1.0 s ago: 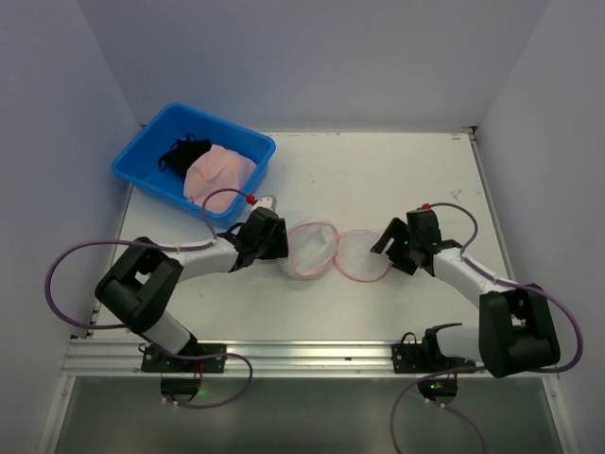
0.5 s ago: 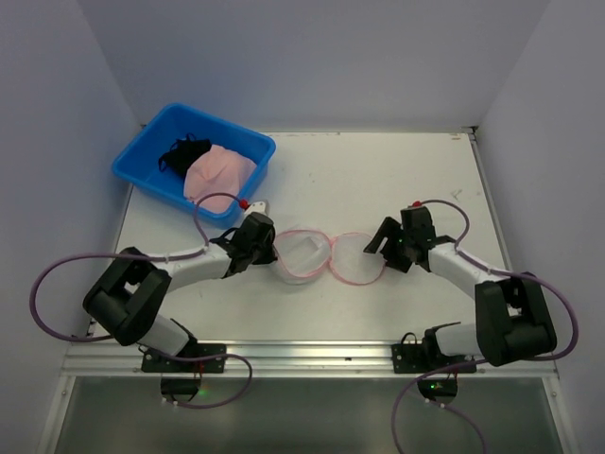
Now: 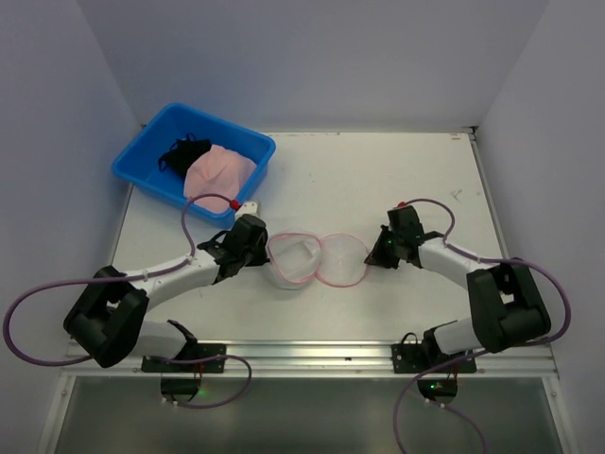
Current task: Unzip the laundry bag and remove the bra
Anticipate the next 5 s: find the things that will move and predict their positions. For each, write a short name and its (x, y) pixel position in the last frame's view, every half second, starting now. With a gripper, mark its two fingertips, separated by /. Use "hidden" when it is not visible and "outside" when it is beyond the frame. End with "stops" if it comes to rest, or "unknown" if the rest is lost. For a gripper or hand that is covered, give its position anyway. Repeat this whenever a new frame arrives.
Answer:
white mesh laundry bag with pink trim: (316, 260) (321, 258) (337, 258) (341, 260) (337, 261) (337, 261) (339, 261) (342, 259) (338, 260) (338, 258) (345, 256)
robot's left gripper: (265, 253)/(265, 253) (276, 257)/(276, 257) (308, 253)/(308, 253) (319, 256)/(319, 256) (299, 255)/(309, 252) (287, 261)/(299, 257) (303, 264)/(312, 262) (310, 266)/(313, 265) (307, 266)/(310, 266) (298, 270)/(307, 268) (263, 258)/(289, 251)
robot's right gripper: (366, 261)/(366, 261) (361, 236)/(361, 236) (329, 240)/(329, 240) (314, 254)/(314, 254) (311, 254)/(311, 254) (312, 257)/(312, 257) (313, 256)/(313, 256) (315, 251)/(315, 251) (309, 254)/(309, 254) (306, 259)/(310, 260) (307, 244)/(320, 246)

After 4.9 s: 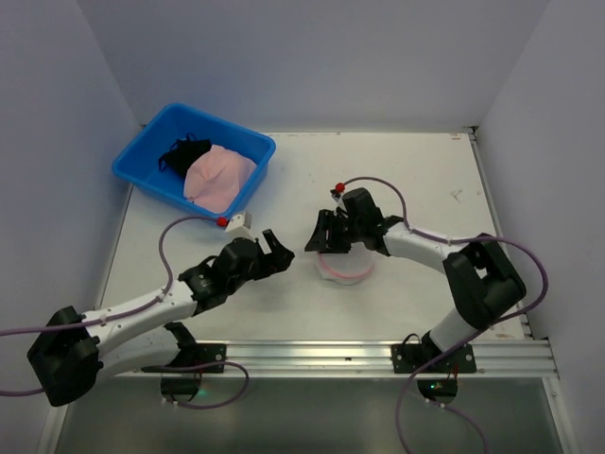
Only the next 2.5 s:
robot's left gripper: (267, 261)/(292, 253) (230, 220)/(260, 210) (152, 198)/(190, 186) (66, 226)/(111, 210) (72, 247)/(113, 230) (80, 250)/(121, 232)
robot's right gripper: (306, 249)/(319, 250) (327, 210)/(357, 211) (449, 181)/(487, 192) (483, 229)/(527, 232) (471, 238)/(515, 237) (461, 239)/(504, 235)

